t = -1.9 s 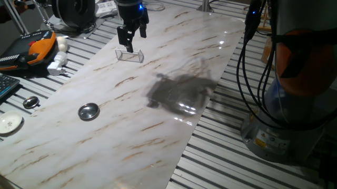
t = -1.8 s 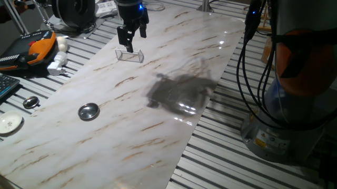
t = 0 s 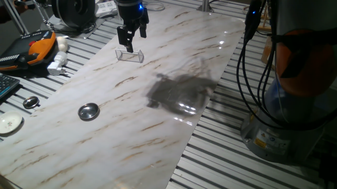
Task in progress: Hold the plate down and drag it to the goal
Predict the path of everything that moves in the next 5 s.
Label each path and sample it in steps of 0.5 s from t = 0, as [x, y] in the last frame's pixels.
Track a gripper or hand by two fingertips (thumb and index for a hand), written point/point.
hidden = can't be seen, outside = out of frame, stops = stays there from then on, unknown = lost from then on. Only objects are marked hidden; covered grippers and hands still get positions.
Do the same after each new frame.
human hand: [24, 7]/[27, 4] [24, 7]/[27, 4] [24, 7]/[27, 4] [24, 7]/[27, 4] [24, 7]/[27, 4] [24, 7]/[27, 5] [24, 8]/[27, 5] [23, 9]/[26, 6] [20, 11]/[23, 8] [17, 14]/[20, 11] [14, 16]/[17, 13]
gripper: [130, 51]/[143, 37] [130, 51]/[143, 37] [130, 51]/[143, 37] [130, 51]/[143, 37] [133, 50]/[141, 41] [135, 48]/[138, 45] [136, 47]/[136, 47] [134, 52]/[134, 52] [131, 58]/[131, 58] [127, 68]/[127, 68] [123, 72]/[123, 72]

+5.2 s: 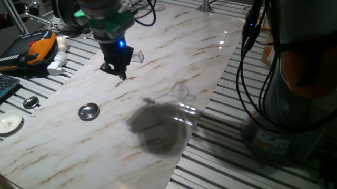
human hand: [13, 17]/[16, 14] [14, 18]/[16, 15] [15, 17]/[17, 14] [18, 13]/[21, 9] [23, 6]/[25, 3] [22, 4]/[25, 2] [19, 6]/[22, 3] [17, 9]/[20, 6] [16, 9]/[19, 6] [17, 7]/[20, 4] [18, 6]/[21, 3]
gripper: [123, 76]/[123, 76] [124, 80]/[124, 80] [124, 81]/[124, 81] [124, 80]/[124, 80] [124, 81]/[124, 81] [124, 81]/[124, 81] [113, 87]/[113, 87] [104, 97]/[104, 97] [100, 102]/[100, 102] stops

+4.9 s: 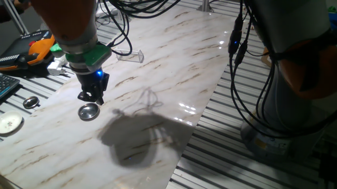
gripper: [100, 102]/[100, 102] [99, 102]/[99, 102] [95, 106]/[95, 106] [92, 106]/[92, 106] [90, 104]/[90, 104] stops

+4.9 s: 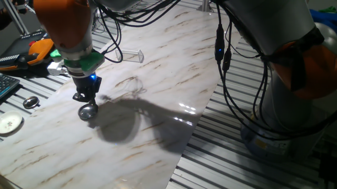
small round metal plate: [88, 111] [88, 111] [88, 111] [88, 111] [88, 111] [88, 111] [88, 111] [89, 110] [90, 108] [91, 107] [92, 106]

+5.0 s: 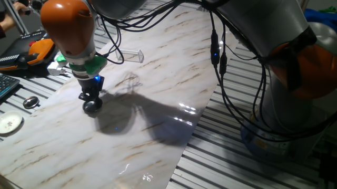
small round metal plate: [92, 106] [93, 104] [95, 103] [96, 101] [98, 99] [101, 96] [102, 94] [103, 93] [105, 91] stops
human hand: [27, 11]/[29, 7] [27, 10]/[30, 7] [27, 10]/[30, 7] [27, 9]/[31, 7] [28, 8]/[32, 6] [29, 7]/[33, 5] [30, 7]/[34, 4] stops
gripper: [95, 101]/[95, 101] [96, 99]/[96, 99] [97, 98]/[97, 98] [99, 97]/[99, 97] [101, 94]/[101, 94] [103, 92]/[103, 92] [104, 90]/[104, 90] [106, 87]/[106, 87] [107, 87]/[107, 87] stops

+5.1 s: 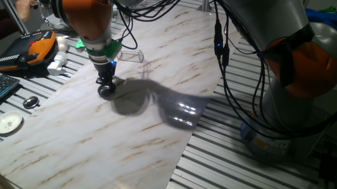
small round metal plate: [107, 90] [109, 87] [111, 85] [112, 85] [112, 84] [112, 83] [114, 82] [115, 80] [116, 79] stops
gripper: [109, 85]/[109, 85] [111, 84]/[111, 84] [113, 81]/[113, 81] [114, 79]/[114, 79] [114, 80]/[114, 80] [114, 79]/[114, 79] [115, 77]/[115, 77] [116, 76]/[116, 76] [118, 74]/[118, 74] stops

